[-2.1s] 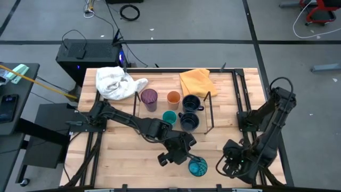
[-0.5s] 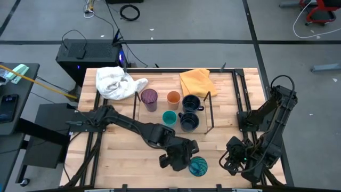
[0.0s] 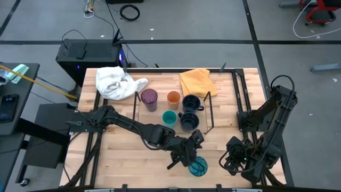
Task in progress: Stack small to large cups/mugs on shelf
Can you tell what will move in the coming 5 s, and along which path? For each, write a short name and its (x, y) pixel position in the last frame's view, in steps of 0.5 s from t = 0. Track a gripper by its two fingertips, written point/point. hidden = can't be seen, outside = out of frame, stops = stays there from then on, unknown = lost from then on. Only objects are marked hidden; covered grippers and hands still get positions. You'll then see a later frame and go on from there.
translucent teal patterned cup: (197, 166) (197, 166) (197, 166) (197, 166) (197, 166) (196, 165) (193, 164) (188, 156) (172, 130) (159, 122) (150, 120)
robot's left gripper: (203, 147)/(198, 151) (203, 145)/(203, 151) (195, 153)/(195, 160) (196, 155)/(197, 161) (197, 159)/(197, 165) (195, 157)/(195, 163) (195, 160)/(195, 161) (195, 149)/(195, 149) (174, 121)/(174, 122) (159, 111)/(159, 112) (152, 114)/(152, 114)

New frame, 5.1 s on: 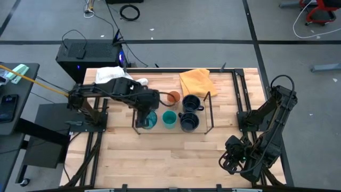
robot's left gripper: (150, 112)/(150, 112) (152, 106)/(152, 106) (153, 106)/(153, 106) (148, 107)/(148, 107) (149, 105)/(149, 106) (146, 106)/(146, 106) (147, 108)/(147, 108) stops

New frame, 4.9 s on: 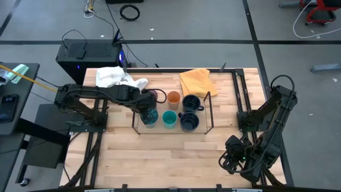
robot's left gripper: (148, 109)/(148, 110) (147, 109)/(147, 110) (147, 108)/(148, 110) (147, 108)/(148, 110) (148, 107)/(150, 110) (153, 96)/(154, 100) (132, 75)/(133, 78) (136, 81)/(137, 85) (136, 76)/(137, 80) (123, 74)/(124, 78) (114, 78)/(115, 81)
robot's right gripper: (224, 158)/(227, 153) (224, 158)/(227, 153) (224, 158)/(227, 153) (224, 158)/(227, 153) (224, 158)/(227, 153) (223, 157)/(227, 153) (223, 141)/(226, 137) (236, 111)/(236, 106) (199, 115)/(196, 108) (215, 80)/(213, 75) (229, 81)/(227, 76)

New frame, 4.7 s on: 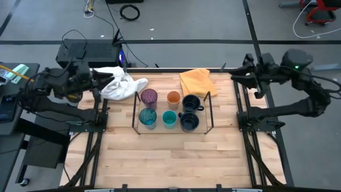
robot's left gripper: (114, 74)/(115, 77) (117, 87)/(118, 90) (116, 96)/(116, 99) (117, 98)/(117, 100) (124, 103)/(124, 105) (124, 104)/(124, 106) (124, 104)/(124, 106) (124, 100)/(124, 101) (128, 103)/(128, 103) stops
robot's right gripper: (228, 78)/(226, 73) (226, 84)/(225, 79) (221, 92)/(219, 89) (218, 99)/(216, 95) (214, 103)/(212, 100) (210, 107)/(209, 103) (209, 106)/(209, 106) (210, 105)/(210, 105) stops

